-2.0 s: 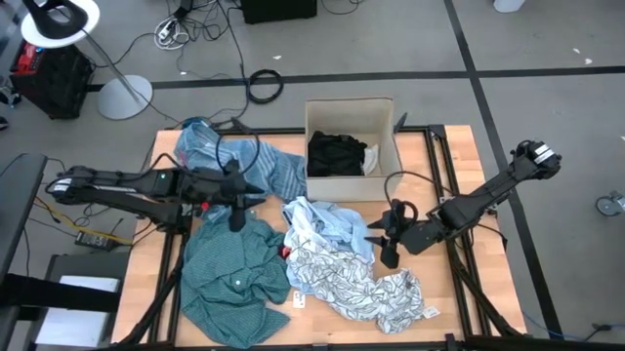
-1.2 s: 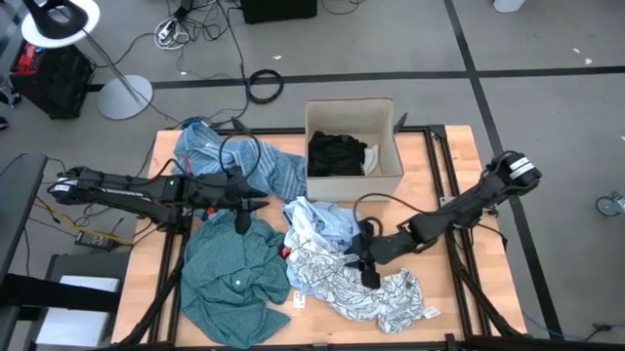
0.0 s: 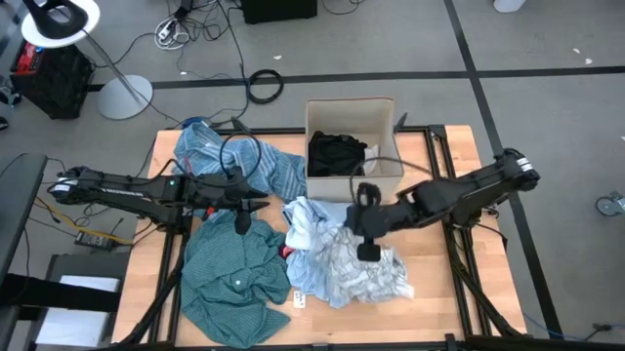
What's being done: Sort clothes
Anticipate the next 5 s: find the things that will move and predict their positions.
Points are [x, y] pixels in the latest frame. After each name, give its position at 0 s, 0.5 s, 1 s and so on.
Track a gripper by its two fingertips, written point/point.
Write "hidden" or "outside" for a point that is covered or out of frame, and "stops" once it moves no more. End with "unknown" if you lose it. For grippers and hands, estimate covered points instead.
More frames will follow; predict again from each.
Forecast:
white patterned shirt: [359, 264] [349, 218] [352, 148] [362, 99] [363, 121] [363, 149] [365, 157] [367, 153] stops
robot's left gripper: [269, 195]/[270, 203] [269, 195]/[270, 203] [269, 195]/[270, 203] [272, 198]/[274, 206] [272, 198]/[274, 206] [272, 198]/[274, 206] [272, 198]/[274, 206] [272, 198]/[274, 206] [272, 201]/[274, 209] [267, 211]/[269, 218] [245, 230]/[248, 236]
robot's right gripper: [344, 224]/[344, 224] [340, 159]/[340, 159] [353, 70]/[353, 70] outside [364, 51]/[364, 51] [361, 117]/[362, 116] [362, 141]/[368, 134] [372, 161]/[377, 153] [386, 194]/[389, 184] [389, 217]/[393, 208] [384, 227]/[388, 218]

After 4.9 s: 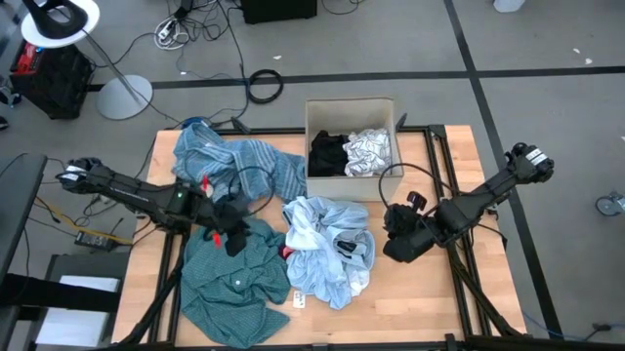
green checked shirt: [233, 278] [233, 278] [237, 281] [241, 280] [249, 239] [270, 197] [294, 177] [301, 178] stops
robot's left gripper: [250, 228]/[253, 234] [240, 236]/[244, 242] [251, 247]/[253, 251] [255, 231]/[255, 231] [261, 174]/[261, 174] [295, 134]/[295, 134] [348, 85]/[348, 85] [350, 116]/[351, 118] [334, 124]/[337, 132] [318, 127]/[321, 136] [279, 162]/[282, 170]

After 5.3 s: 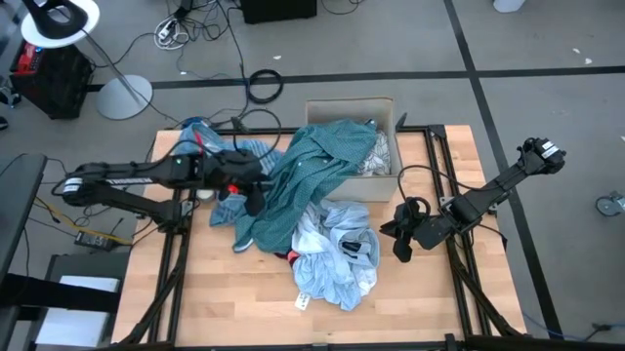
green checked shirt: [301, 181] [301, 181] [301, 181] [301, 181] [302, 177] [305, 162] [325, 130] [322, 156] stops
robot's left gripper: [272, 178]/[275, 186] [276, 183]/[281, 194] [284, 190]/[289, 201] [285, 193]/[285, 194] [285, 159]/[285, 159] [308, 101]/[308, 101] [349, 40]/[349, 40] [346, 104]/[346, 104] [353, 140]/[353, 141] [341, 145]/[344, 152] [319, 137]/[321, 145]

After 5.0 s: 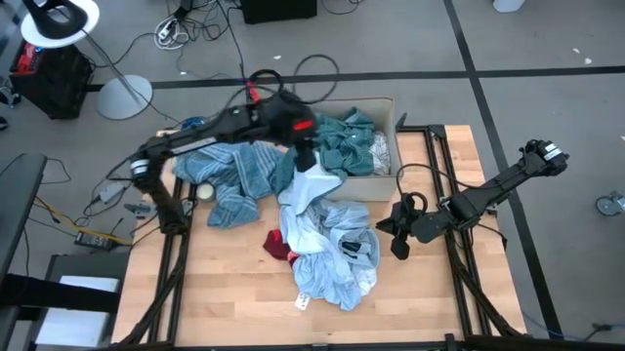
robot's left gripper: [319, 137]/[321, 145] [289, 162]/[292, 170] [290, 177]/[292, 184] [295, 179]/[298, 184] [300, 163]/[300, 164] [322, 122]/[322, 122] [354, 128]/[354, 129] [334, 136]/[336, 144] [317, 143]/[319, 151] [344, 144]/[346, 148] [353, 139]/[356, 142]

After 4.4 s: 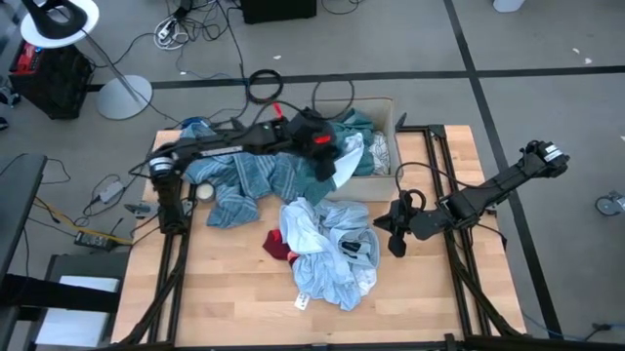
green checked shirt: [332, 153] [333, 155] [334, 157] [336, 157] [336, 157] [336, 157] [336, 156] [336, 146] [343, 136] [342, 139] [340, 141]
robot's left gripper: [337, 148]/[339, 153] [355, 137]/[358, 140] [352, 148]/[355, 151] [344, 133]/[346, 137] [313, 161]/[315, 166] [302, 174]/[304, 178] [304, 174]/[304, 174] [323, 135]/[323, 135] [340, 110]/[340, 110] [349, 141]/[350, 142] [344, 146]/[348, 152]

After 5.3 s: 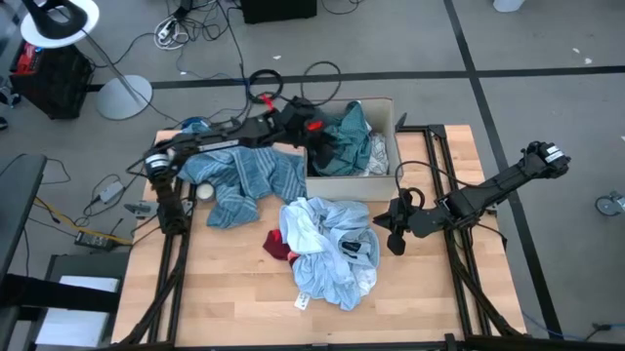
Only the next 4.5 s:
light blue shirt: [330, 250] [330, 250] [330, 250] [329, 246] [328, 240] [327, 234] [329, 201] [333, 150] [362, 103] [350, 138]
robot's left gripper: [337, 139]/[340, 145] [307, 155]/[309, 164] [267, 183]/[268, 192] [264, 201]/[265, 209] [267, 207]/[267, 215] stops
robot's right gripper: [374, 222]/[374, 219] [374, 223]/[374, 220] [371, 228]/[373, 222] [353, 237]/[356, 225] [345, 226]/[346, 225] [340, 200]/[340, 200] [339, 131]/[340, 130] [349, 47]/[349, 46] outside [351, 49]/[351, 49]

